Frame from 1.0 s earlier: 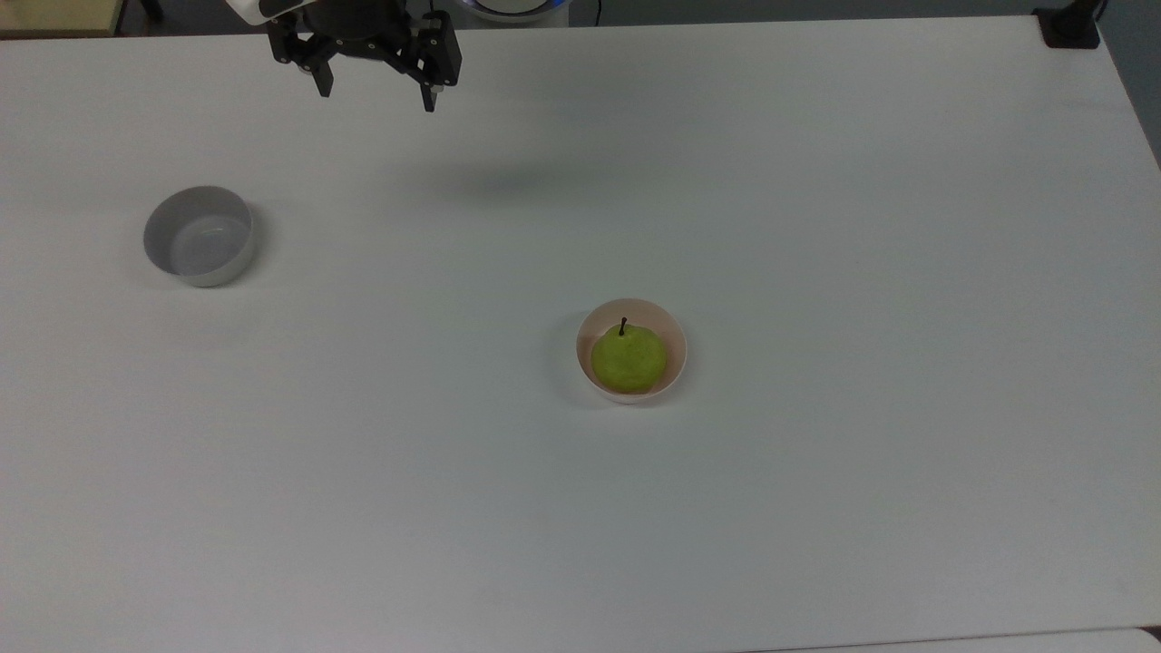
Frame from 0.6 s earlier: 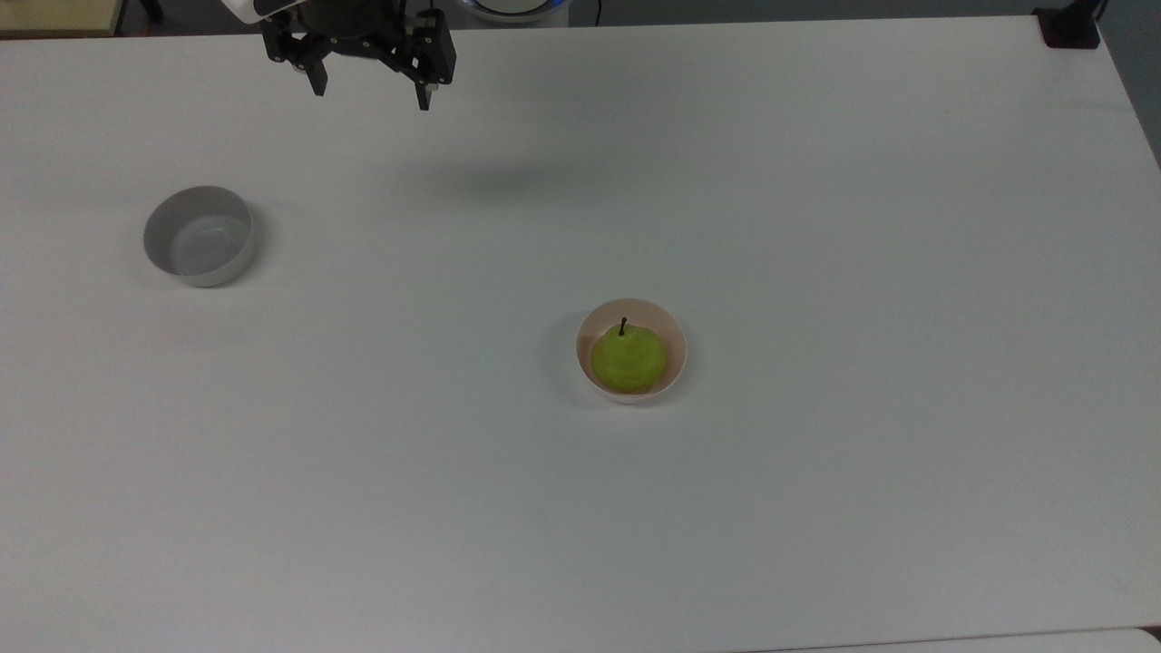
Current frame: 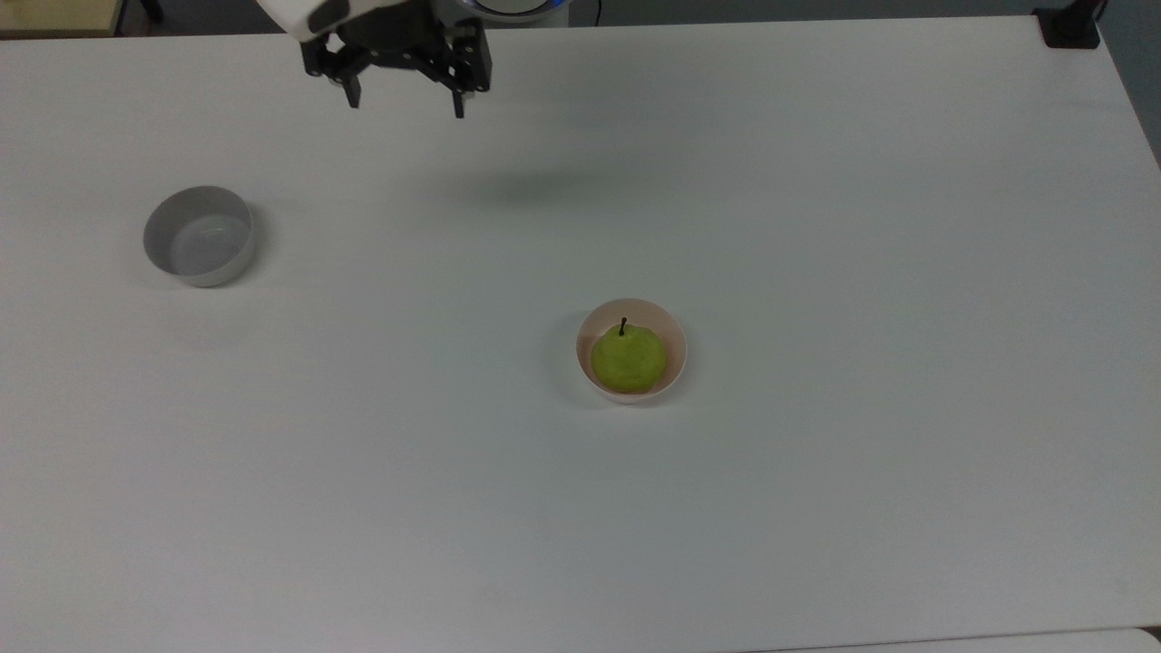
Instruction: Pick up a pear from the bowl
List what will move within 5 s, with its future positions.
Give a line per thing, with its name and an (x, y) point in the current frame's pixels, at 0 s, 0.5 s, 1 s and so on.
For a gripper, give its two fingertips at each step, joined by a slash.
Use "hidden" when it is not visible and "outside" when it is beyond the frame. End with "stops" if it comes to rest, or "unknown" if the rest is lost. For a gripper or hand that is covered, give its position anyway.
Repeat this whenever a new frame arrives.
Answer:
green pear: (629, 357) (629, 357) (629, 357) (629, 357) (629, 361) (618, 339) (578, 285) (464, 219) (418, 211) (419, 230) (409, 236)
gripper: (362, 101)/(457, 110) (495, 211)/(587, 212) (580, 289)/(667, 291) (589, 337)/(671, 339) (599, 345)/(661, 347) (605, 343)/(670, 344) (540, 270)/(611, 272) (424, 205)/(494, 201) (375, 191)/(441, 187) (389, 219)/(448, 214) (376, 224)/(436, 220)

